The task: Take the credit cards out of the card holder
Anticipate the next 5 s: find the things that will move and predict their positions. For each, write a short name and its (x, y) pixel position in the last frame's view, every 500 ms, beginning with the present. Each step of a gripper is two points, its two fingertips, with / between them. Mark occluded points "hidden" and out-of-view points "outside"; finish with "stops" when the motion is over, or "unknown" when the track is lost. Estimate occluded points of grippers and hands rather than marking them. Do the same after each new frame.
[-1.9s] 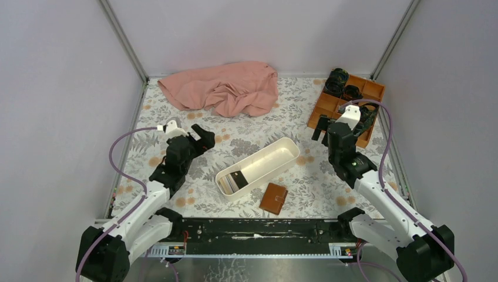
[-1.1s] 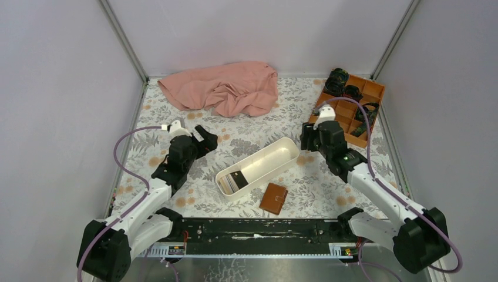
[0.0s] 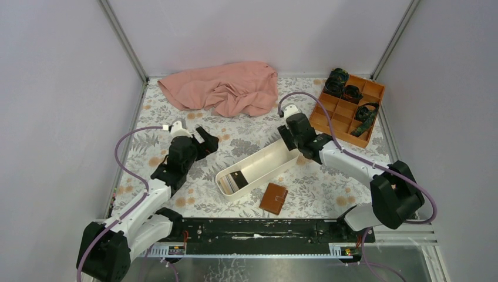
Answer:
white oblong tray: (258, 168) (258, 168) (256, 160) (257, 149) (257, 145) stops
stack of cards: (233, 182) (233, 182) (231, 170) (231, 154) (232, 147) stops
brown leather card holder: (273, 199) (273, 199) (273, 199) (273, 199) (273, 199) (273, 199) (273, 199) (273, 199) (269, 199) (273, 196) (291, 174)
robot's left gripper: (200, 145)/(217, 137) (201, 146)/(219, 138) (202, 147)/(219, 139) (202, 147)/(219, 139) (206, 146)/(219, 141) (248, 173)/(257, 175) (250, 180)/(265, 185) (252, 184)/(266, 188) (251, 186)/(263, 190) (252, 182)/(264, 186) (246, 180)/(259, 184)
robot's right gripper: (290, 139)/(304, 131) (291, 144)/(296, 141) (294, 143)/(294, 143) (299, 136)/(299, 136) (291, 127)/(305, 125) (288, 159)/(300, 157) (283, 192)/(295, 190) (278, 197)/(287, 196) (279, 195)/(280, 195) (284, 191)/(284, 191) (297, 167)/(297, 167)

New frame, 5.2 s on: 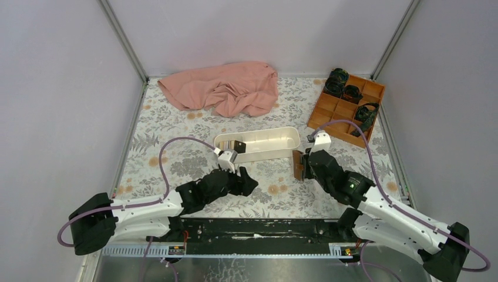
brown leather card holder: (299, 165) hidden hidden (288, 177) (288, 177) (286, 178) (276, 176) stops
robot's left gripper: (244, 180)/(258, 183) (238, 180)/(253, 183) (232, 180)/(247, 183) (230, 181)/(245, 184) (230, 182)/(245, 185) (239, 179)/(254, 183) (240, 179)/(255, 182) (254, 163)/(271, 167) (263, 167)/(279, 173) (276, 170)/(280, 172) (276, 171)/(276, 171)
robot's right gripper: (304, 161)/(304, 161) (300, 161)/(300, 161) (279, 178)/(279, 178) (267, 186)/(275, 181) (290, 173)/(307, 174) (288, 181)/(306, 180) (287, 179)/(287, 179) (281, 184)/(283, 183) (286, 186)/(286, 186) (285, 191)/(285, 191) (281, 191)/(281, 191)

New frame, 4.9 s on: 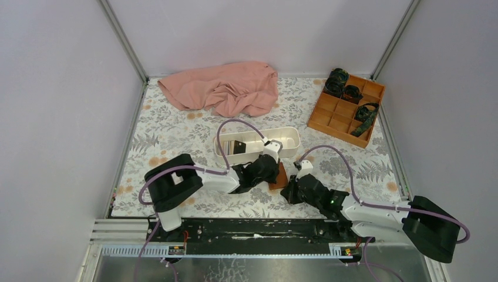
brown leather card holder: (277, 176) (274, 178) (272, 180) (270, 179) (268, 180) (266, 182) (262, 182) (258, 182) (258, 183) (255, 186) (255, 191)
robot's left gripper: (277, 170)/(277, 170) (271, 174)/(271, 174) (268, 177)/(268, 177) (268, 176)/(268, 176) (263, 179)/(263, 179) (261, 181)/(262, 181) (257, 172)/(263, 173) (251, 168)/(257, 170) (253, 169)/(258, 170) (254, 173)/(258, 174) (251, 178)/(255, 178)
robot's right gripper: (282, 192)/(282, 192) (290, 180)/(290, 180) (275, 179)/(275, 179) (265, 196)/(265, 196) (283, 184)/(283, 184) (282, 185)/(282, 185) (277, 191)/(277, 191) (270, 194)/(270, 194) (278, 187)/(278, 187) (268, 181)/(268, 181) (265, 164)/(265, 164)

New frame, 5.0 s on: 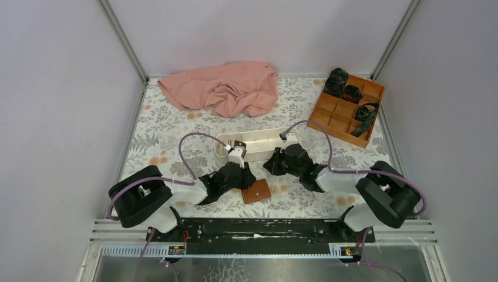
brown leather card holder: (255, 191) (255, 191) (254, 191) (252, 188) (253, 185) (260, 186) (262, 186) (262, 186) (263, 186) (264, 187) (268, 189)
robot's left gripper: (251, 178)/(256, 178) (253, 174)/(259, 175) (251, 173)/(257, 174) (240, 178)/(245, 178) (238, 179)/(243, 179) (245, 186)/(250, 187) (246, 185)/(252, 186) stops
robot's right gripper: (265, 165)/(265, 165) (272, 189)/(272, 189) (267, 199)/(267, 199) (263, 194)/(263, 194) (261, 185)/(261, 185) (268, 177)/(268, 177) (271, 175)/(277, 172) (262, 184)/(272, 177) (262, 184)/(267, 180) (265, 181)/(265, 181) (272, 182)/(272, 182)

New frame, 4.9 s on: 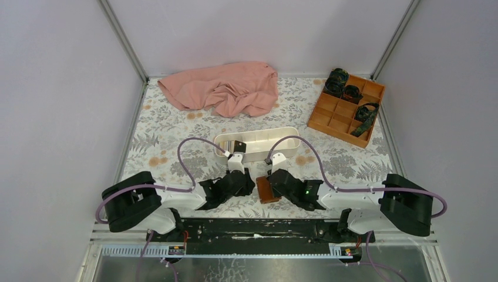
brown leather card holder: (268, 189) (272, 189) (272, 192) (273, 189) (274, 187) (277, 188) (279, 188) (279, 188) (281, 188) (282, 186) (290, 178)
robot's left gripper: (249, 184)/(254, 184) (253, 187)/(258, 188) (267, 189)/(269, 189) (271, 185)/(271, 185) (269, 181)/(269, 181) (264, 183)/(264, 183) (262, 185)/(262, 185) (262, 185)/(262, 185) (261, 185)/(261, 185) (261, 186)/(261, 186) (256, 184)/(260, 185)
robot's right gripper: (271, 182)/(271, 182) (274, 183)/(274, 183) (274, 185)/(274, 185) (278, 185)/(278, 185) (284, 181)/(284, 181) (292, 182)/(297, 182) (290, 181)/(298, 179) (291, 184)/(297, 182) (295, 182)/(295, 182) (295, 180)/(295, 180) (293, 165)/(293, 165)

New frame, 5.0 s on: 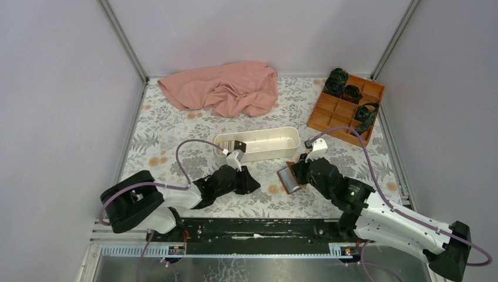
brown leather card holder: (290, 178) (285, 185) (270, 191) (273, 187) (275, 186) (275, 186) (275, 186) (275, 186) (279, 187) stops
robot's left gripper: (256, 184)/(260, 184) (251, 184)/(259, 185) (250, 185)/(259, 185) (256, 183)/(265, 183) (259, 182)/(267, 183) (259, 182)/(267, 183) (259, 183)/(267, 183) (266, 179)/(275, 180) (282, 178)/(290, 180) stops
robot's right gripper: (293, 165)/(293, 165) (283, 174)/(283, 174) (276, 174)/(276, 174) (296, 175)/(296, 175) (304, 179)/(304, 179) (302, 177)/(312, 177) (306, 177)/(306, 177) (306, 177)/(306, 177) (300, 180)/(305, 179) (300, 175)/(303, 175) (295, 186)/(295, 186)

